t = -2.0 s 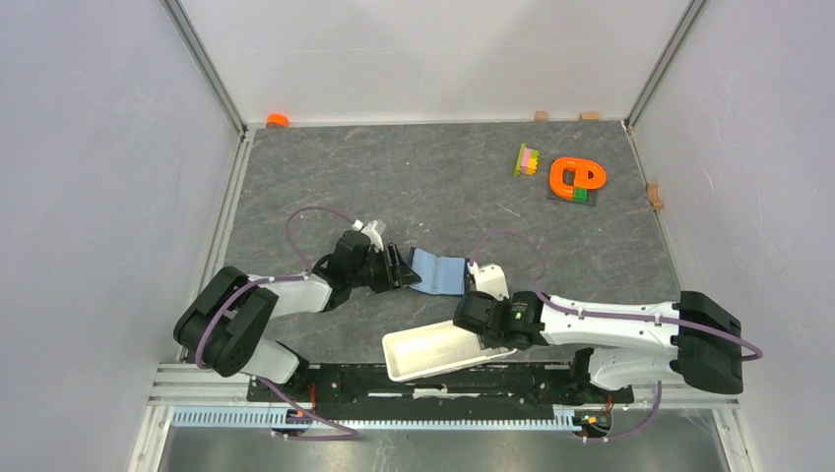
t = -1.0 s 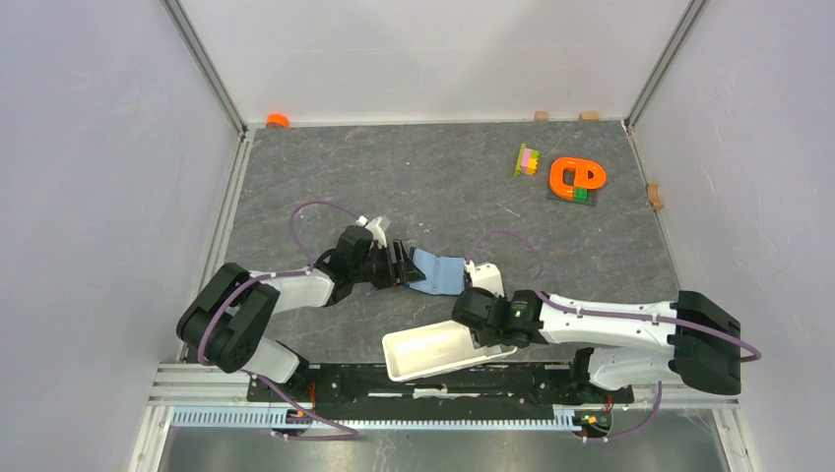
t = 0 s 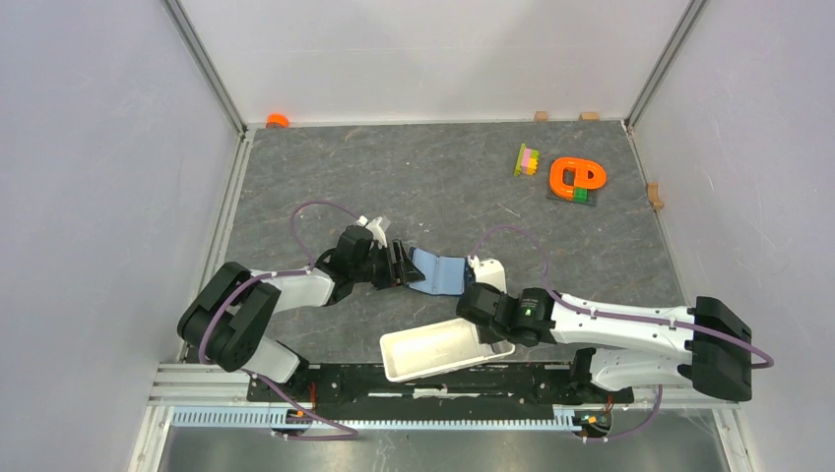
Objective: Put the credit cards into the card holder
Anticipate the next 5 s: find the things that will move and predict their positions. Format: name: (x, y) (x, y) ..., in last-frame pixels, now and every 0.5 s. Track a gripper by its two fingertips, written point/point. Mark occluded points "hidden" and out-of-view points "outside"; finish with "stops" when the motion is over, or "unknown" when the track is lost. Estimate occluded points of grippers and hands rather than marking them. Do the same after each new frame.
silver credit card: (492, 339) (488, 331) (483, 319) (462, 270) (446, 264) (446, 274) (444, 272) (439, 265) (437, 264) stops
robot's left gripper: (408, 280)/(424, 277) (408, 280)/(424, 276) (407, 274)/(420, 270) (413, 271)/(413, 271) (413, 267)/(413, 267) stops
robot's right gripper: (479, 331)/(486, 329) (483, 327)/(483, 327) (485, 299)/(485, 299) (461, 251)/(461, 251) (442, 258)/(442, 258) (446, 269)/(446, 269) (444, 264)/(444, 264) (440, 257)/(440, 257) (439, 258)/(439, 258) (434, 259)/(435, 259) (441, 260)/(451, 261)

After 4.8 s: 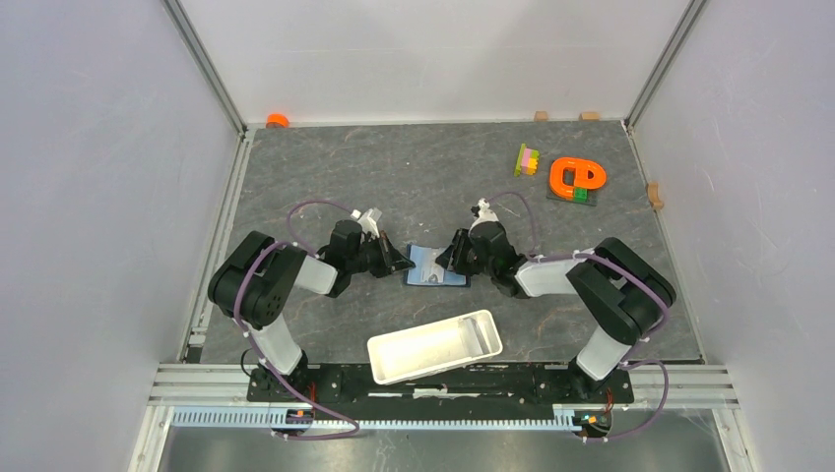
blue card holder: (437, 266) (433, 266) (429, 266) (426, 266) (423, 265) stops
silver credit card: (434, 267) (427, 268) (420, 268) (415, 268) (411, 267) stops
robot's left gripper: (413, 264)/(413, 264) (409, 263)/(416, 261) (409, 263)/(416, 261) (412, 264)/(416, 262) (411, 262)/(416, 260) (404, 260)/(416, 256) (378, 261)/(400, 256) (378, 270)/(401, 265) stops
robot's right gripper: (438, 259)/(446, 261) (437, 265)/(448, 265) (425, 266)/(433, 265) (418, 266)/(423, 266) (411, 266)/(414, 266) (422, 259)/(433, 257) (462, 276)/(486, 267) (459, 312)/(481, 301) (460, 336)/(480, 325) (461, 342)/(482, 330) (460, 335)/(475, 328)

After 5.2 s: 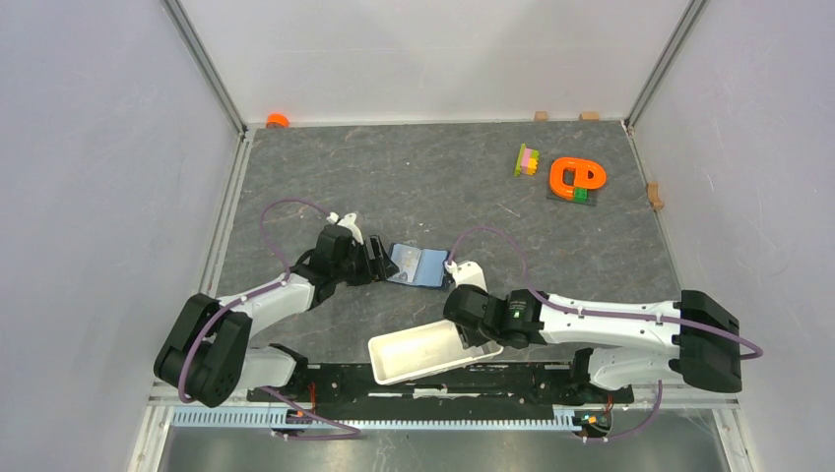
white rectangular tray: (436, 348) (431, 349) (427, 350) (423, 351) (420, 352) (420, 352) (422, 352) (430, 352) (427, 354) (422, 355) (417, 354)
silver card with black stripe: (478, 338) (474, 339) (470, 340) (466, 340) (465, 340) (465, 340) (465, 340) hidden (470, 342) (466, 341) (461, 325)
robot's right gripper: (461, 335)/(473, 328) (461, 340)/(481, 331) (455, 338)/(468, 332) (457, 336)/(462, 334) (459, 334)/(459, 334) (465, 333)/(465, 333) (450, 337)/(471, 329) (455, 346)/(474, 337) (458, 338)/(466, 335) (464, 334)/(464, 334) (472, 313)/(472, 313)

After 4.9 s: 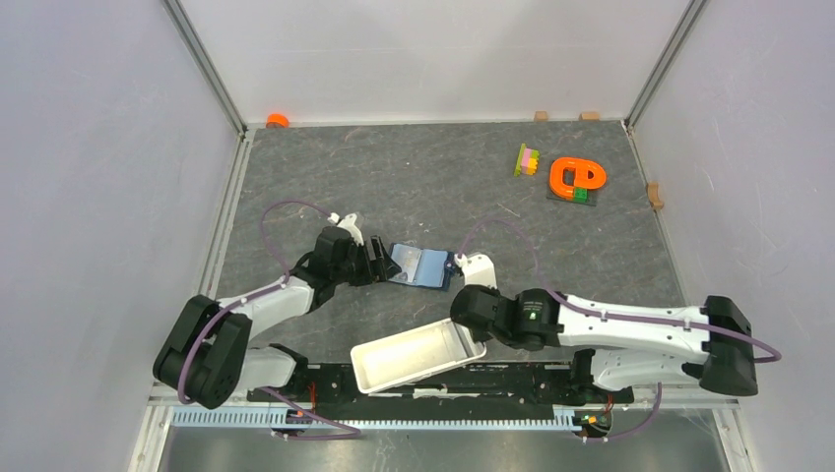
blue card holder: (419, 266) (419, 266) (419, 266) (419, 266) (416, 267) (416, 267) (426, 268) (440, 269) stops
silver credit card: (406, 263) (406, 263) hidden hidden (404, 265) (404, 265) (414, 267) (429, 272) (439, 275) (432, 272) (429, 272)
silver card with black stripe: (462, 338) (457, 273) (421, 257) (418, 256) (390, 232) (388, 241) (395, 242) (404, 242) stops
robot's left gripper: (377, 272)/(400, 268) (396, 258)/(414, 261) (423, 260)/(428, 268) (425, 263)/(425, 263) (392, 234)/(392, 234) (390, 248)/(390, 248) (408, 252)/(408, 252) (415, 246)/(415, 246) stops
robot's right gripper: (472, 321)/(472, 321) (458, 264)/(458, 264) (427, 250)/(427, 250) (427, 251)/(438, 241) (441, 259)/(471, 249) (443, 269)/(457, 264) (477, 249)/(477, 249) (452, 241)/(471, 232) (437, 270)/(451, 262) (434, 270)/(444, 265) (432, 271)/(443, 266)

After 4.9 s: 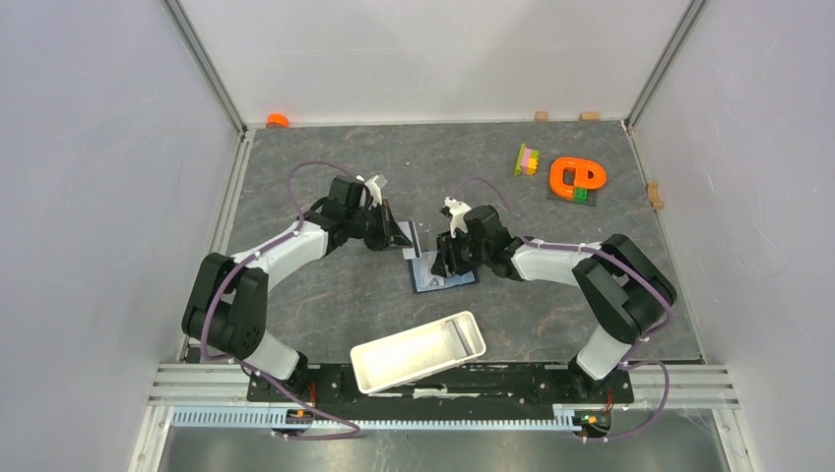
silver card with black stripe: (410, 240) (410, 240) (409, 239) (408, 236) (409, 237) (422, 253) (429, 264) (430, 268) (431, 271) stops
robot's left gripper: (411, 245)/(411, 245) (411, 244)/(411, 244) (411, 244)/(411, 244) (410, 242)/(410, 242) (410, 242)/(410, 242) (426, 255)/(426, 255) (432, 267)/(432, 267) (431, 271)/(431, 271) (435, 273)/(435, 273) stops
robot's right gripper: (432, 271)/(443, 266) (432, 269)/(440, 267) (429, 268)/(436, 266) (422, 271)/(428, 268) (450, 263)/(473, 252) (458, 265)/(469, 260) (460, 260)/(463, 259) stops

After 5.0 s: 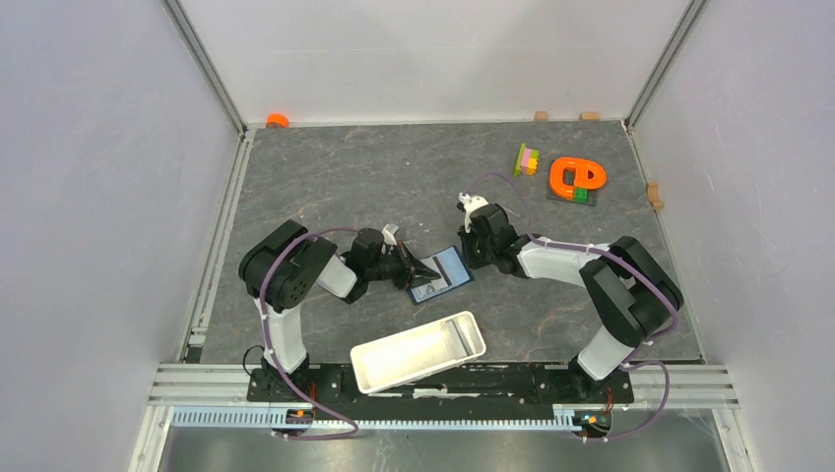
robot's left gripper: (440, 276)/(440, 276) (442, 274)/(442, 274) (438, 271)/(442, 267) (427, 272)/(436, 266) (423, 276)/(433, 270) (433, 274)/(441, 270) (438, 271)/(446, 267) (443, 267)/(453, 262) (424, 255)/(444, 250) (403, 273)/(421, 269) (404, 275)/(418, 272)
robot's right gripper: (463, 258)/(463, 258) (462, 258)/(462, 258) (463, 258)/(463, 258) (463, 258)/(463, 258) (463, 258)/(463, 258) (463, 258)/(463, 258) (463, 258)/(463, 258) (463, 257)/(463, 257) (466, 259)/(475, 256) (457, 275)/(465, 273) (454, 275)/(460, 273)

